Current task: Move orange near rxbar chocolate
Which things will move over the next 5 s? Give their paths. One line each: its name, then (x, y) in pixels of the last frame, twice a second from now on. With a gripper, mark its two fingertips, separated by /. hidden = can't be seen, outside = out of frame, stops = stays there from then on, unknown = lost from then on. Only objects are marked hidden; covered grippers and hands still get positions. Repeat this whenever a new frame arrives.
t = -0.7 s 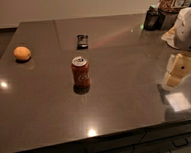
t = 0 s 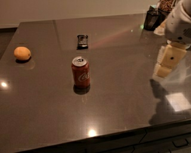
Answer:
robot gripper: (157, 79)/(155, 32) (139, 67)/(141, 24) (121, 55)/(127, 17) (102, 46)/(113, 11) (84, 42)/(97, 9) (67, 40)/(83, 8) (58, 42)/(74, 10) (58, 42)/(73, 10) (53, 41)/(69, 10) (45, 42)/(62, 12) (38, 47)/(53, 17)

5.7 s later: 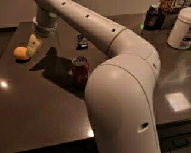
orange: (22, 53) (22, 53) (22, 53) (22, 53) (23, 52) (24, 51) (29, 46) (36, 42) (46, 40) (57, 40) (63, 41)
robot gripper: (29, 55)/(43, 24) (25, 57)/(38, 27) (22, 59)/(34, 31) (20, 60)/(31, 35) (21, 59)/(30, 41) (22, 58)/(29, 46) (27, 53)/(32, 43) (34, 49)/(38, 39) (45, 47)/(49, 37) (56, 47)/(59, 37) (61, 48)/(65, 38)

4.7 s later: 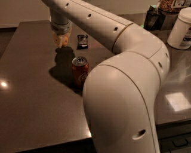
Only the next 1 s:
orange: (61, 40) (64, 41) (67, 42)
robot gripper: (59, 47)/(62, 37) (63, 48)/(66, 38) (66, 49)/(69, 39)

